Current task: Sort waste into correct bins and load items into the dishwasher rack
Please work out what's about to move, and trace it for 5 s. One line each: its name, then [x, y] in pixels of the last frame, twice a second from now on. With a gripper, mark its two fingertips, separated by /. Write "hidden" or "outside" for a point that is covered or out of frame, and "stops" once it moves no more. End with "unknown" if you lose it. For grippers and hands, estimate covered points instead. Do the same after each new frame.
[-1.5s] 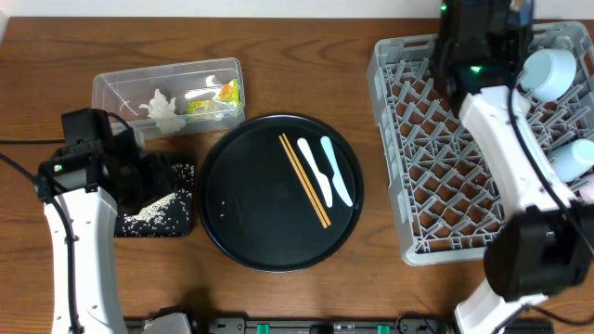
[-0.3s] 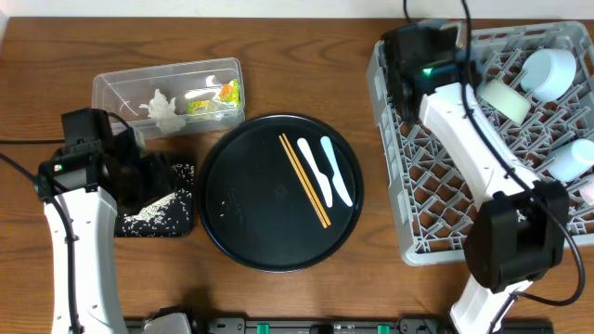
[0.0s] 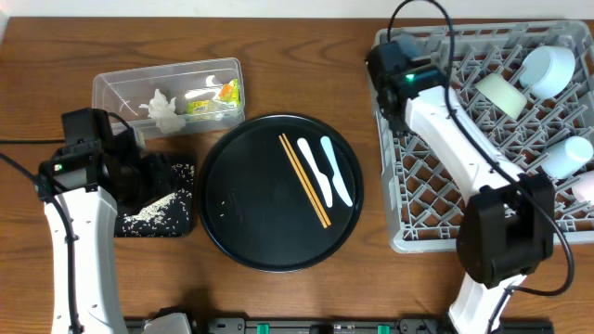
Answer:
robot's left gripper: [155, 193]/[179, 179] [153, 194]/[181, 178] [153, 194]/[183, 177] [202, 173]/[234, 165] [226, 179]/[258, 174] [223, 180]/[255, 175] [222, 181]/[255, 176] [207, 187]/[241, 181] [161, 198]/[195, 182] stops
robot's right gripper: [416, 118]/[432, 116] [401, 112]/[435, 112] [491, 118]/[528, 134] [491, 177]/[518, 194] [486, 188]/[513, 205] [462, 200]/[485, 214] [450, 204]/[471, 216] [451, 196]/[478, 209] [382, 158]/[416, 151] [313, 176]/[340, 160] [302, 174]/[324, 159]

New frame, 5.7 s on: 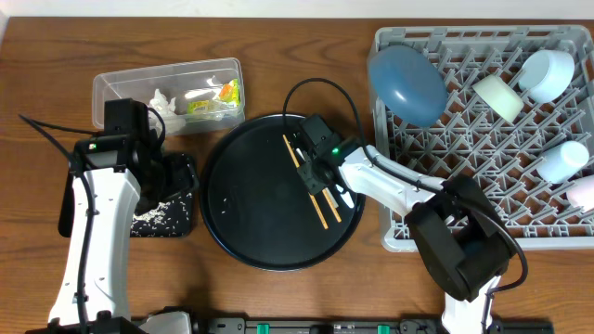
white plastic knife: [316, 176] [319, 176] [335, 173] [385, 168] [420, 167] [399, 179] [395, 183] stops
wooden chopstick: [316, 177] [320, 178] [334, 171] [331, 162] [328, 156] [328, 156] [328, 156] [328, 156] [329, 155] [332, 152] [384, 145]
robot's right gripper: [314, 174]/[316, 173] [318, 173]/[318, 173] [334, 160]/[334, 160] [429, 144]/[429, 144] [417, 169]/[417, 169] [390, 177]/[408, 176] [373, 145]/[394, 142] [324, 162]/[342, 159] [317, 172]/[325, 171] [330, 168]/[330, 168] [395, 150]/[395, 150]

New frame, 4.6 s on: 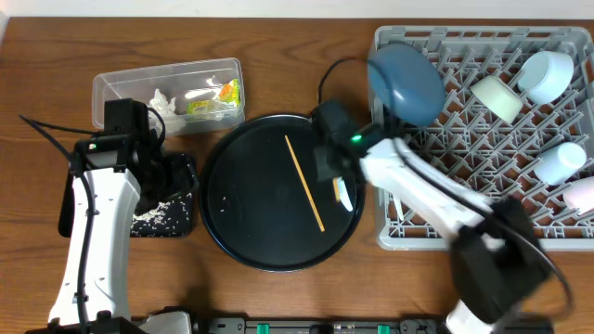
light blue plastic knife: [339, 175] [339, 175] [339, 175] [339, 175] [339, 175] [339, 175] [338, 175] [335, 174] [371, 159] [387, 171] [385, 184]
wooden chopstick: [332, 151] [391, 144] [391, 153] [386, 162] [384, 167] [384, 167] [384, 167] [384, 167] [384, 167] [384, 167] hidden
robot's right gripper: [333, 158]/[333, 158] [397, 155]/[397, 155] [398, 182]/[398, 182] [388, 182]/[406, 182] [362, 131]/[383, 128] [328, 165]/[346, 158] [328, 180]/[343, 175] [334, 174]/[334, 174] [367, 150]/[367, 150] [397, 160]/[397, 160] [379, 150]/[393, 149]

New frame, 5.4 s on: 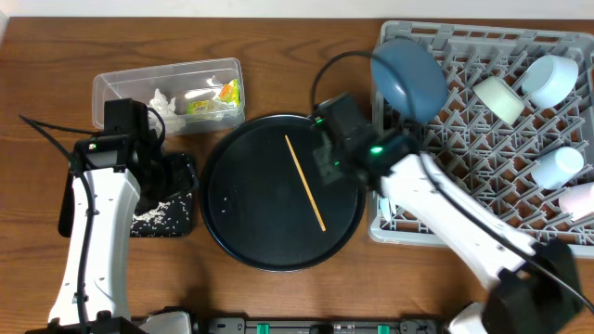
wooden chopstick: [304, 183] [306, 183] [308, 183] [363, 152] [393, 154] [396, 172] [396, 177] stops
robot's left gripper: [160, 199]/[194, 182] [160, 199]/[195, 182] [160, 199]/[194, 182] [160, 199]/[195, 182] [160, 199]/[194, 182] [160, 199]/[195, 182] [168, 172]/[214, 160] [162, 204]/[212, 194] [143, 230]/[195, 220] [136, 235]/[190, 226] [136, 235]/[190, 226]
robot's right gripper: [318, 159]/[335, 151] [300, 193]/[311, 187] [309, 192]/[309, 192] [362, 142]/[362, 142] [399, 157]/[399, 157] [387, 160]/[401, 160] [397, 120]/[422, 121] [420, 155]/[470, 162] [437, 187]/[489, 196] [437, 230]/[488, 240] [437, 233]/[488, 243]

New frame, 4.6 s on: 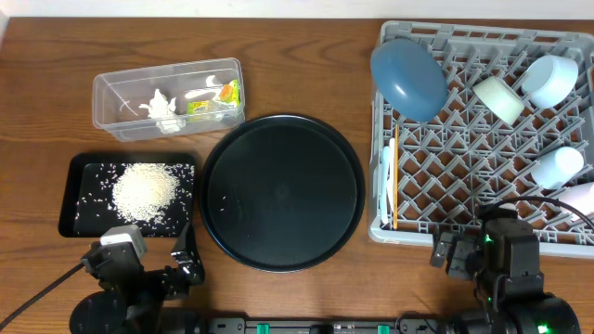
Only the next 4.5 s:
robot's left gripper: [136, 235]/[190, 226] [136, 235]/[190, 226] [137, 235]/[190, 226] [137, 235]/[190, 226] [137, 235]/[190, 226] [137, 235]/[190, 226] [138, 237]/[190, 226] [155, 199]/[201, 190] stops
robot's right gripper: [437, 233]/[488, 242] [438, 233]/[489, 243] [451, 201]/[503, 207] [440, 187]/[493, 189] [434, 190]/[487, 188] stops

